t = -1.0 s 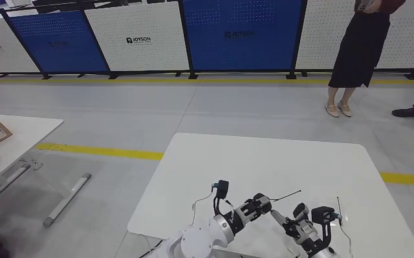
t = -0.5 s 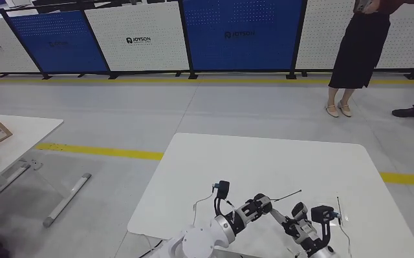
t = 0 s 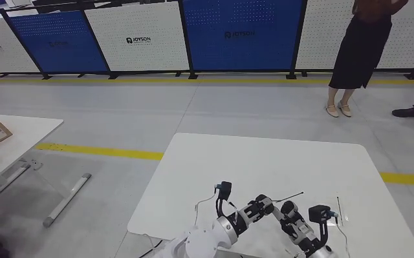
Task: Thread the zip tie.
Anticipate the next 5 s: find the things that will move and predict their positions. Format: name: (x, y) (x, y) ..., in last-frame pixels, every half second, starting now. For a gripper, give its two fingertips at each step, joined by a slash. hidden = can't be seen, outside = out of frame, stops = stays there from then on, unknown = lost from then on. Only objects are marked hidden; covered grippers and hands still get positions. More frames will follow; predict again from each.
black zip tie: (286, 198) (289, 200) (290, 201) (283, 201) (286, 201) (283, 202) (280, 203) (276, 202) (265, 193) (254, 183) (245, 176)
robot's left gripper: (272, 197)/(272, 197) (274, 199)/(274, 199) (275, 201)/(275, 201) (275, 201)/(275, 201) (276, 201)/(277, 201) (278, 201)/(278, 201) (278, 200)/(278, 200) (276, 199)/(276, 199) (275, 201)/(276, 200) (256, 178)/(256, 178) (242, 172)/(242, 172)
robot's right gripper: (270, 208)/(284, 204) (270, 205)/(282, 202) (273, 203)/(279, 201) (276, 202)/(276, 202) (274, 203)/(274, 203) (273, 204)/(273, 204) (272, 205)/(272, 204) (271, 205)/(271, 205) (270, 204)/(270, 204) (289, 204)/(307, 200) (345, 205)/(355, 207)

